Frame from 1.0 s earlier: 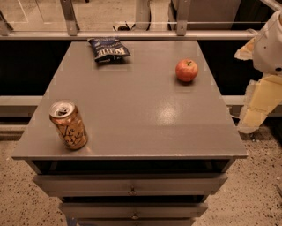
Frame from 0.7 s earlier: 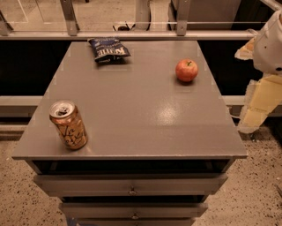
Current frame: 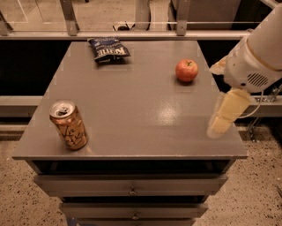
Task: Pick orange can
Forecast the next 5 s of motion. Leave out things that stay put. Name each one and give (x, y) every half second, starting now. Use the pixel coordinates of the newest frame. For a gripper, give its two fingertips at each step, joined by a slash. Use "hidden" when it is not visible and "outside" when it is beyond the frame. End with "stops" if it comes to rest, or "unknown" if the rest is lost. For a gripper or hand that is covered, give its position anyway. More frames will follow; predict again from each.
robot gripper: (212, 135)/(210, 70) (173, 136)/(177, 79) (144, 132)/(153, 78) (122, 127)/(134, 73) (103, 129)/(115, 78) (87, 134)/(97, 88) (81, 138)/(87, 94) (78, 141)/(85, 95) (69, 150)/(77, 96) (60, 145)/(71, 98) (52, 140)/(64, 100)

